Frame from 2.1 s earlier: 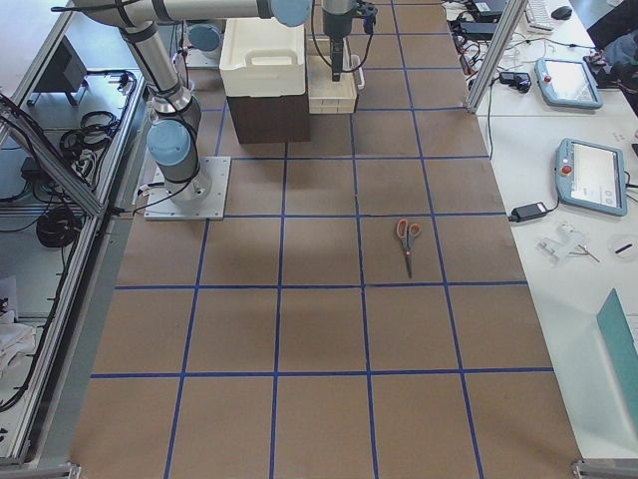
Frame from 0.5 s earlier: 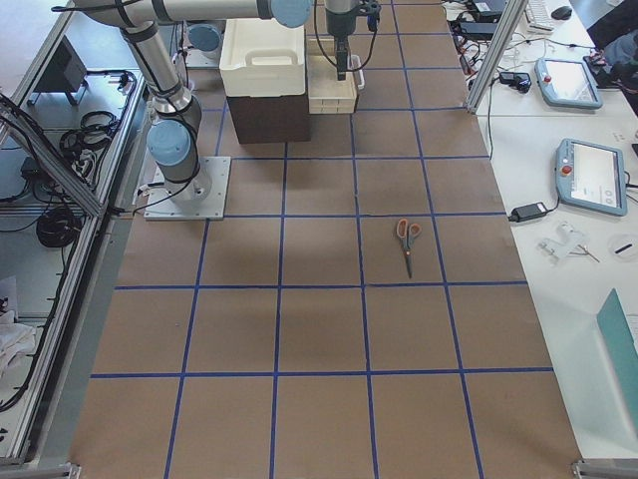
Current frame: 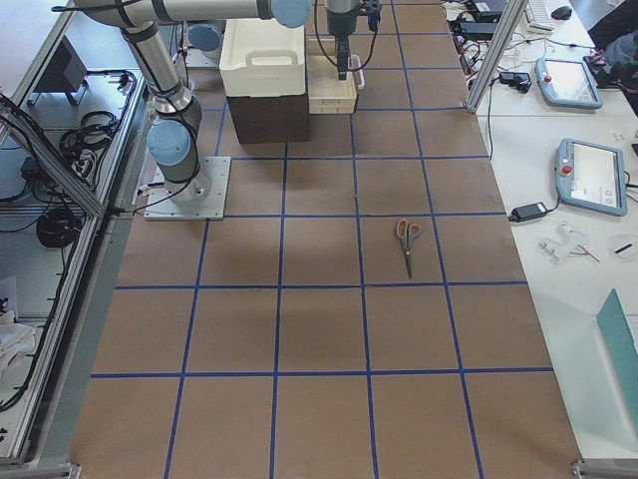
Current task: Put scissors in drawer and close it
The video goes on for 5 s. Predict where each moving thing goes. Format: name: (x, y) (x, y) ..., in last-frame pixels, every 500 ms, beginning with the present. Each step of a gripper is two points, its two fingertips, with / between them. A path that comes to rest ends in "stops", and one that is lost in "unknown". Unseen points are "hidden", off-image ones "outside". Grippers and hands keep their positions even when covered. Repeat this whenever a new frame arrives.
right gripper: (342, 80)/(342, 68) (342, 80)/(342, 68) (344, 83)/(344, 71) (361, 112)/(352, 98) (378, 141)/(360, 125) (395, 169)/(368, 153) (406, 193)/(376, 183) (418, 216)/(384, 214) (421, 229)/(389, 229) (424, 235)/(392, 237) (426, 239)/(395, 243)

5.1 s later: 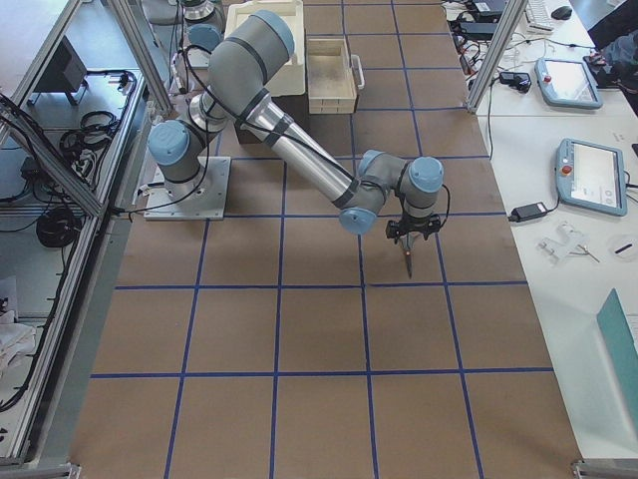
orange-handled scissors: (408, 242) (408, 242) (408, 242) (409, 242) (412, 242) (409, 212) (405, 177) (396, 140) (380, 100) (363, 85) (346, 69)
right gripper: (427, 239)/(396, 243) (425, 242)/(397, 246) (424, 245)/(398, 249) (421, 247)/(403, 250) (417, 247)/(411, 250) (413, 216)/(408, 218) (409, 180)/(403, 182) (400, 143)/(394, 144) (384, 105)/(378, 105) (366, 89)/(360, 89) (349, 73)/(343, 73)

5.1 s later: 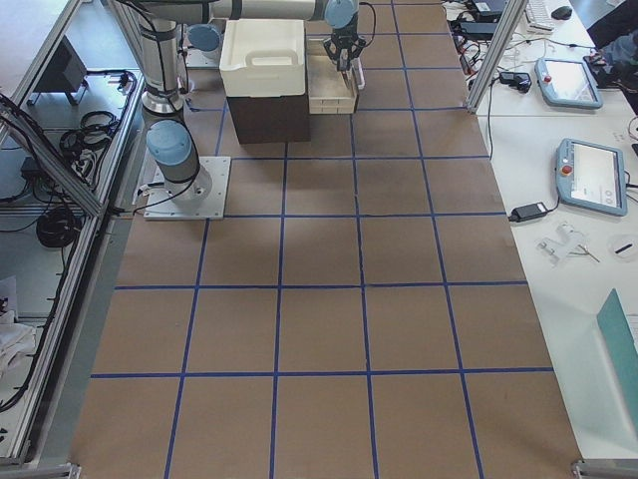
orange-handled scissors: (343, 67) (335, 65) (331, 68) (329, 71) (328, 75) stops
right gripper: (346, 71)/(340, 71) (338, 70)/(332, 70) (333, 71)/(327, 71) (345, 71)/(331, 69) (360, 69)/(338, 66) (369, 70)/(345, 65) (365, 77)/(352, 67) (360, 83)/(359, 70) (358, 83)/(358, 69) stops

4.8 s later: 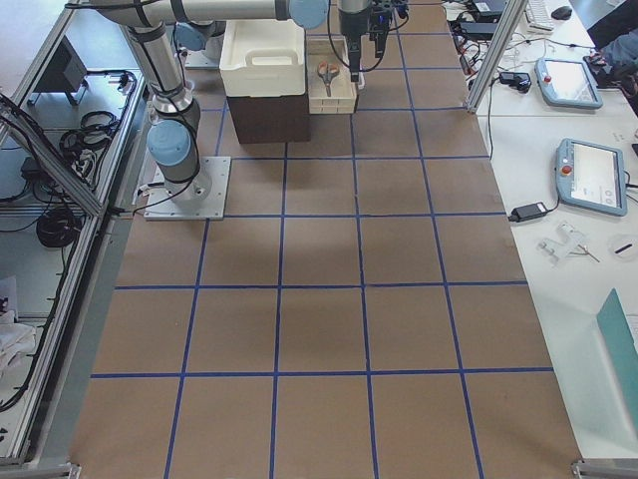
orange-handled scissors: (327, 77) (327, 77) (327, 77) (327, 77) (323, 77) (319, 77) (312, 77) (305, 77) hidden hidden hidden
wooden drawer with white handle: (332, 76) (332, 76) (332, 76) (332, 76) (328, 76) (323, 76) (316, 76) (308, 76) (302, 76) (295, 76) (289, 76)
left gripper: (379, 58)/(377, 52) (375, 62)/(373, 57) (370, 66)/(368, 61) (366, 71)/(364, 66) (362, 68)/(360, 63) (357, 65)/(355, 61) (349, 64)/(348, 60) (341, 63)/(340, 59) (335, 63)/(334, 59) (330, 64)/(328, 60) (323, 64)/(322, 59)

